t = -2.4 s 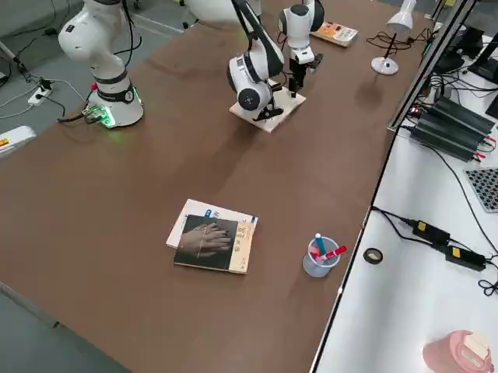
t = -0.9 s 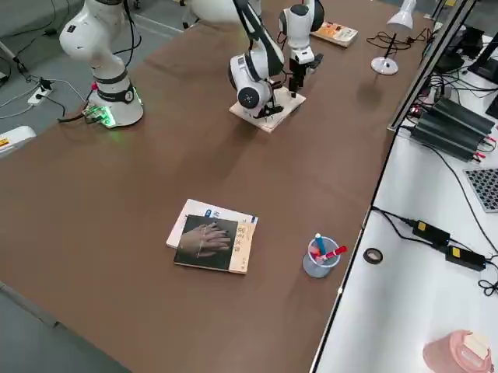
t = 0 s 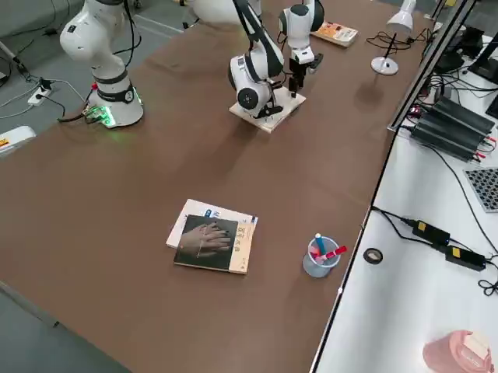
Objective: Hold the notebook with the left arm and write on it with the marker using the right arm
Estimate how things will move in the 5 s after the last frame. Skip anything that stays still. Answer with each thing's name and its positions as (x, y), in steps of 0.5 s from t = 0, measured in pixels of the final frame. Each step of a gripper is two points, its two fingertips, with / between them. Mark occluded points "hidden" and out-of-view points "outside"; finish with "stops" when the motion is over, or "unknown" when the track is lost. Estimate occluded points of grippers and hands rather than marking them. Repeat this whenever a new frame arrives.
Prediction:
white and blue marker: (262, 108) (263, 108) (263, 107) (260, 108) (255, 111) (249, 119) (248, 128) (249, 139) (253, 150) (257, 162) (259, 171)
robot's left gripper: (294, 96)/(300, 86) (294, 96)/(300, 86) (294, 96)/(300, 86) (294, 96)/(300, 86) (294, 96)/(300, 86) (294, 96)/(301, 86) (294, 96)/(301, 86) (295, 96)/(302, 86) (297, 95)/(303, 86) (300, 91)/(307, 82) (316, 65)/(326, 56)
robot's right gripper: (269, 88)/(272, 87) (270, 89)/(273, 87) (270, 86)/(274, 85) (264, 85)/(267, 83) (252, 93)/(255, 91) (245, 104)/(248, 101) (239, 118)/(241, 114) (241, 135)/(243, 132) (246, 149)/(248, 146) (252, 163)/(254, 160) (254, 175)/(256, 171)

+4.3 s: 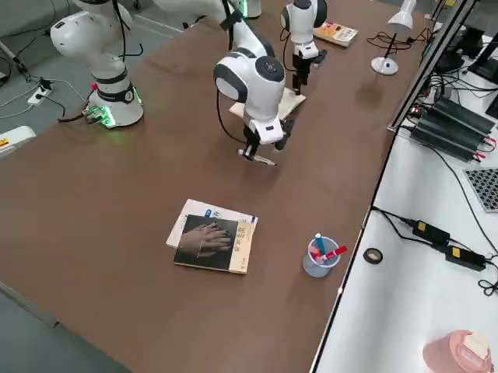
white and blue marker: (257, 158) (258, 167) (260, 177) (257, 183) (255, 188) stops
robot's left gripper: (298, 94)/(304, 85) (308, 80)/(317, 70) (333, 36)/(345, 28) (349, 6)/outside outside outside outside outside outside outside outside
robot's right gripper: (250, 158)/(252, 154) (254, 171)/(255, 167) (255, 177)/(256, 174) (253, 179)/(254, 176) (249, 184)/(256, 172) (247, 187)/(256, 169) (249, 186)/(258, 168) (262, 164)/(274, 148) (269, 125)/(283, 110) (270, 88)/(285, 74) (258, 39)/(278, 27)

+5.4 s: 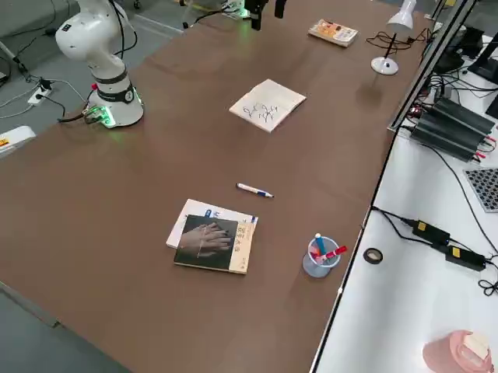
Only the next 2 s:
robot's right gripper: (256, 27)/(277, 16) (259, 34)/(279, 22) (261, 37)/(282, 25) (264, 37)/(284, 25) (267, 36)/(287, 24)

